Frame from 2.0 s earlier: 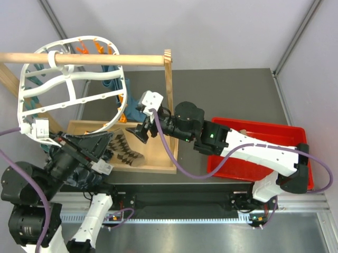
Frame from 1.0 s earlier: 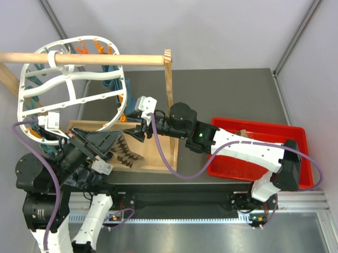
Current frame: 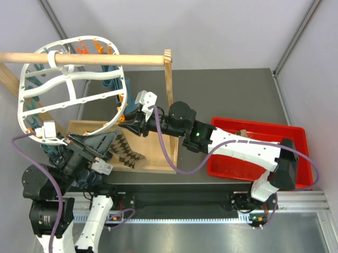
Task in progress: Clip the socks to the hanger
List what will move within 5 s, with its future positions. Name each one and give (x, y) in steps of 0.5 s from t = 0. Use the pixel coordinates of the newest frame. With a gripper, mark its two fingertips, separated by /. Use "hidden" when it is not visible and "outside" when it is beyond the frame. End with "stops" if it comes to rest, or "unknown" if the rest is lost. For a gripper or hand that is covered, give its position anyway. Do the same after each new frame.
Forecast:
brown argyle sock: (126, 152) (122, 153) (117, 153) (117, 158) (117, 157) (113, 160) stops
orange clothes clip: (107, 127) hidden hidden hidden (114, 127) (114, 128) (116, 130) (117, 131) (117, 131) (115, 130) (112, 128)
robot's left gripper: (114, 131)/(116, 131) (106, 135)/(109, 135) (106, 137)/(109, 136) (110, 136)/(113, 134) (107, 135)/(112, 132) (109, 132)/(110, 131) (109, 131)/(110, 131) (110, 131)/(111, 130) (110, 131)/(111, 131) (109, 130)/(111, 130) (103, 131)/(108, 129)
robot's right gripper: (119, 123)/(121, 119) (109, 135)/(112, 130) (115, 134)/(118, 131) (115, 134)/(118, 131) (115, 135)/(117, 131) (114, 137)/(116, 133) (125, 145)/(133, 130) (128, 146)/(132, 127) (118, 144)/(120, 136) (116, 138)/(117, 135) (114, 134)/(114, 133)

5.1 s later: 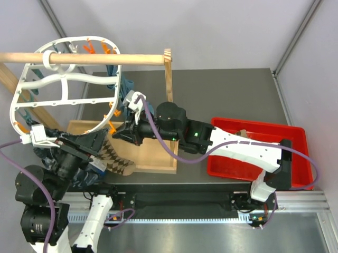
white clip hanger: (66, 86) (68, 84) (73, 76) (71, 77) (67, 83) (65, 86) (64, 84) (65, 81) (67, 77) (69, 76) (70, 75)
brown argyle sock: (115, 159) (110, 160) (115, 150) (114, 150) (112, 156) (111, 160) (110, 154) (109, 158) (107, 155) (109, 158) (109, 153)
orange clothes clip: (111, 128) (112, 125) (115, 122) (114, 122) (111, 121) (111, 119) (111, 117) (109, 117) (108, 118) (108, 119) (110, 121)
robot's left gripper: (102, 131)/(106, 128) (102, 132)/(106, 127) (106, 128)/(111, 121) (104, 126)/(108, 121) (100, 130)/(104, 126) (98, 134)/(101, 133) (98, 124)/(106, 119) (108, 123)/(116, 120) (106, 125)/(116, 122) (106, 129)/(113, 123) (104, 126)/(108, 118)
robot's right gripper: (114, 133)/(114, 133) (116, 129)/(117, 129) (118, 127)/(119, 127) (116, 127)/(116, 126) (115, 127)/(115, 126) (115, 125)/(115, 124) (115, 123)/(115, 123) (114, 123)/(114, 123) (115, 126)/(115, 126) stops

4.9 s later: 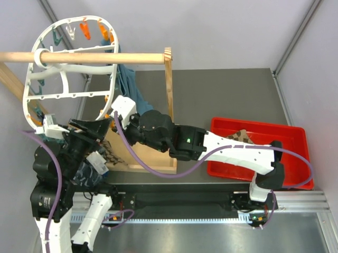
brown argyle sock: (241, 146) (241, 146) (241, 146) (241, 146) (241, 146) (241, 146) (241, 146) (240, 145) (238, 140) (235, 140) (235, 146)
robot's left gripper: (104, 126)/(110, 118) (104, 123)/(107, 116) (106, 120)/(107, 116) stops
robot's right gripper: (114, 127)/(114, 126) (113, 126)/(114, 126) (113, 126)/(114, 124) (121, 133)/(129, 121) (135, 137)/(151, 117) (220, 126)/(235, 126) (223, 142)/(234, 143) (225, 146)/(227, 147) (230, 136)/(230, 137) (238, 125)/(240, 126) (234, 135)/(242, 140)

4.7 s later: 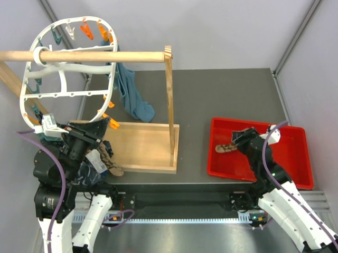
brown argyle sock: (233, 143) (236, 148) (237, 149) (236, 149) (233, 149) (233, 148) (231, 146) (216, 143) (194, 143) (155, 147) (151, 126)
robot's right gripper: (235, 133)/(241, 139) (235, 131)/(243, 136) (237, 139)/(245, 142) (238, 150)/(243, 153) (232, 148)/(240, 150) (231, 151)/(237, 152) (237, 144)/(237, 144) (229, 136)/(230, 136) (196, 149)/(196, 149) (156, 147)/(156, 147) (153, 125)/(154, 125)

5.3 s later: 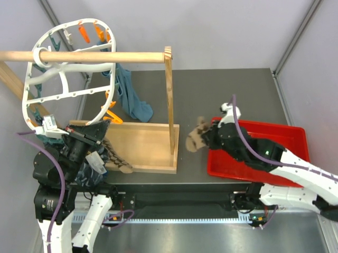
white clip hanger: (69, 75) (69, 75) (69, 75) (70, 76) (70, 75) (69, 76) (68, 77) (67, 78) (69, 73) (73, 68) (73, 68)
brown argyle sock: (114, 155) (108, 158) (113, 156) (113, 156) (113, 157) (108, 159) (108, 160) (106, 161) (111, 155) stops
brown argyle sock: (198, 136) (233, 153) stops
robot's left gripper: (108, 120)/(108, 120) (109, 120)/(109, 120) (109, 121)/(109, 121) (109, 121)/(109, 121) (109, 121)/(109, 121) (107, 120)/(107, 120) (107, 122)/(108, 120) (104, 123)/(108, 118) (106, 122)/(110, 115) (109, 118)/(111, 113) (108, 117)/(112, 111)
robot's right gripper: (203, 134)/(204, 134) (225, 141)/(241, 144) (167, 152)/(175, 137) (122, 128)/(129, 116) (117, 127)/(121, 122) (113, 121)/(114, 119) stops

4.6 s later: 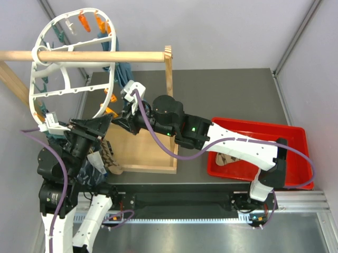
brown argyle sock: (231, 155) (231, 155) (231, 155) (231, 155) (231, 155) (231, 155) (231, 155) (231, 154) (229, 147) (214, 141) (177, 136)
orange clothes clip: (111, 112) (109, 114) (108, 115) (108, 117) stops
robot's left gripper: (109, 117)/(111, 113) (108, 117)/(111, 111) (106, 118)/(109, 113) (106, 114)/(106, 114) stops
robot's right gripper: (113, 120)/(113, 119) (111, 121)/(112, 120) (109, 125)/(109, 124) (108, 123)/(109, 122) (123, 142)/(132, 127) (203, 133)/(209, 130) (227, 152)/(233, 153) (227, 153)/(230, 154) (231, 149)/(231, 149) (222, 135)/(222, 135) (179, 149)/(179, 149)

